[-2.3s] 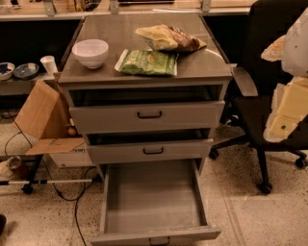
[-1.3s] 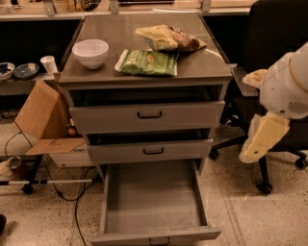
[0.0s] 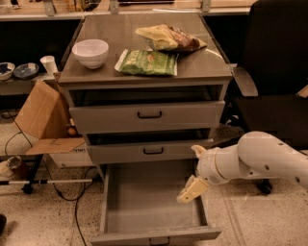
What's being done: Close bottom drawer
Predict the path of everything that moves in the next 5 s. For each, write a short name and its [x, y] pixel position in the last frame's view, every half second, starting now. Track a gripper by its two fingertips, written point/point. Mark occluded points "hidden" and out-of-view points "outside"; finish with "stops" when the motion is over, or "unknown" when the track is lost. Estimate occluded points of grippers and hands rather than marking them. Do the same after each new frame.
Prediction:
white gripper with yellow fingers: [193, 148]/[180, 200] [194, 153]/[182, 205] [199, 169]/[187, 220] [205, 190]/[191, 237] [202, 209]/[194, 244] [199, 233]/[193, 244] [196, 243]/[191, 244] [194, 244]/[188, 244] [189, 244]/[185, 244] [190, 241]/[186, 244] [191, 233]/[186, 244]

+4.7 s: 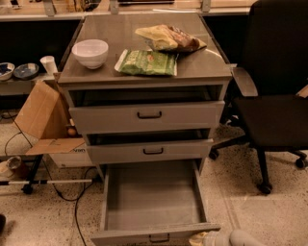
gray drawer with black handle: [155, 202] [154, 198] [154, 194] [153, 189] [153, 184] [152, 179] [152, 177] [152, 176] [152, 174] [152, 172] [152, 171]
white gripper with yellow fingers: [190, 240]/[186, 244] [192, 230]/[187, 244] [194, 220]/[187, 244] [195, 210]/[186, 241] [193, 199]/[181, 235] [185, 198]/[177, 218] [173, 194]/[170, 200] [164, 187]/[163, 190] [162, 184]/[161, 188] [160, 181]/[158, 190] [159, 179]/[154, 193]

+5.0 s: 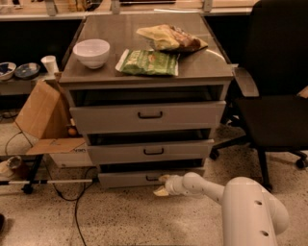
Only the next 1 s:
white gripper with yellow fingers: [159, 179]/[154, 193] [166, 172]/[156, 200] [167, 171]/[155, 201]

